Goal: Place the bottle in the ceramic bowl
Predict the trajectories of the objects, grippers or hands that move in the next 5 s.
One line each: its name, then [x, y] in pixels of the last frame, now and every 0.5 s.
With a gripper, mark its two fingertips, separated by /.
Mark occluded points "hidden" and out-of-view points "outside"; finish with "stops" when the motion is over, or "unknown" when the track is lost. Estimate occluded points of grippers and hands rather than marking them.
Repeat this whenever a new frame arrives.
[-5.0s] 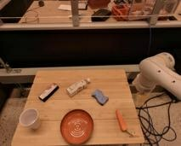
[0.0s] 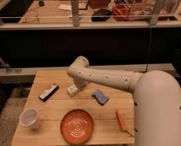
small white-labelled bottle: [78, 87] [78, 87] [78, 87] [78, 87] [78, 87] [78, 88] [78, 88] [79, 96] [80, 107] [79, 113] [75, 110]
orange ceramic bowl: [77, 127] [77, 127] [77, 127] [77, 127] [77, 127] [77, 127] [77, 127] [77, 127] [77, 130] [76, 134] [76, 134]
robot's right gripper: [83, 93]/[80, 88] [83, 98]/[81, 96] [83, 96]/[77, 88] [82, 93]/[72, 79] [81, 92]/[70, 79] [81, 93]/[73, 83] [78, 90]/[76, 87] [78, 95]/[77, 94] [80, 107]/[79, 106] [79, 112]/[78, 111] [75, 108]/[74, 107]

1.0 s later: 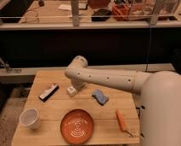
small white-labelled bottle: [78, 87] [78, 87] [78, 87] [78, 88] [78, 88] [79, 96] [80, 107] [79, 113] [75, 110] [77, 120] [77, 126]
orange ceramic bowl: [77, 127] [77, 127] [77, 127] [77, 127] [77, 127] [77, 127] [77, 130] [76, 134] stops
robot's right gripper: [83, 96]/[77, 88] [82, 93]/[72, 79] [81, 92]/[70, 79] [81, 93]/[73, 83] [78, 90]/[76, 87] [78, 95]/[77, 94] [80, 107]/[79, 106] [79, 112]/[78, 111] [75, 108]/[74, 107] [75, 118]/[74, 118] [81, 131]/[73, 132]

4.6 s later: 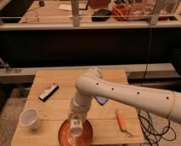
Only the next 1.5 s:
small white-labelled bottle: [77, 122] [78, 127] [78, 133] [79, 137]
robot's right gripper: [76, 121]/[75, 121] [82, 133]/[71, 134] [87, 134]/[65, 136] [88, 132]/[66, 134]

